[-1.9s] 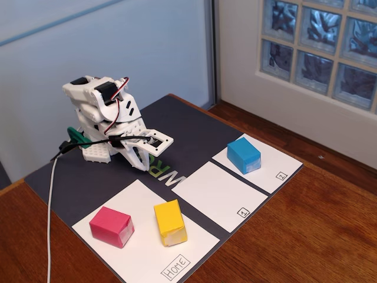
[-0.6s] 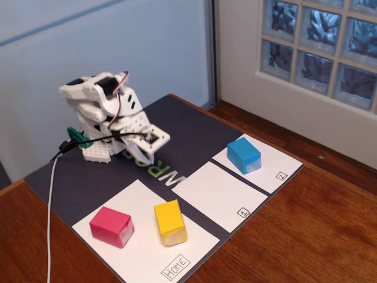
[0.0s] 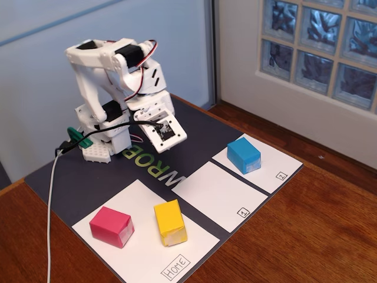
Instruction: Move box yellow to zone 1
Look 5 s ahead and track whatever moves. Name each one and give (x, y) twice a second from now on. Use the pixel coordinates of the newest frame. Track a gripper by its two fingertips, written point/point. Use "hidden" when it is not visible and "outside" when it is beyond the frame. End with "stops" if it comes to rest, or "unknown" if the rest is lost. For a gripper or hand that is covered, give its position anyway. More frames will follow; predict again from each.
yellow box: (170, 223) (170, 223) (170, 223) (170, 223) (170, 223) (173, 224) (176, 225) (186, 200) (197, 175) (207, 150) (210, 158)
gripper: (169, 149)/(169, 149) (171, 171)/(171, 171) (176, 188)/(175, 188) (181, 198)/(147, 208) (186, 211)/(150, 220) (186, 219)/(151, 228) (186, 223)/(168, 228) (179, 203)/(160, 209) (209, 167)/(193, 177) (208, 146)/(196, 157) (204, 151)/(191, 161)

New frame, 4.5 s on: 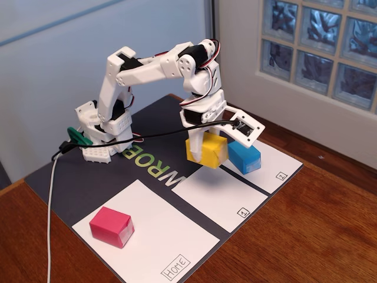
yellow box: (207, 150) (210, 158) (213, 167) (214, 175) (214, 179) (213, 181) stops
gripper: (208, 146)/(196, 157) (204, 151)/(191, 161) (221, 166)/(208, 176) (223, 171)/(210, 181) (222, 178)/(209, 187) (222, 178)/(207, 188) (222, 176)/(200, 192) (230, 157)/(208, 175) (208, 155)/(187, 172) (173, 149)/(172, 150) (155, 149)/(155, 149)

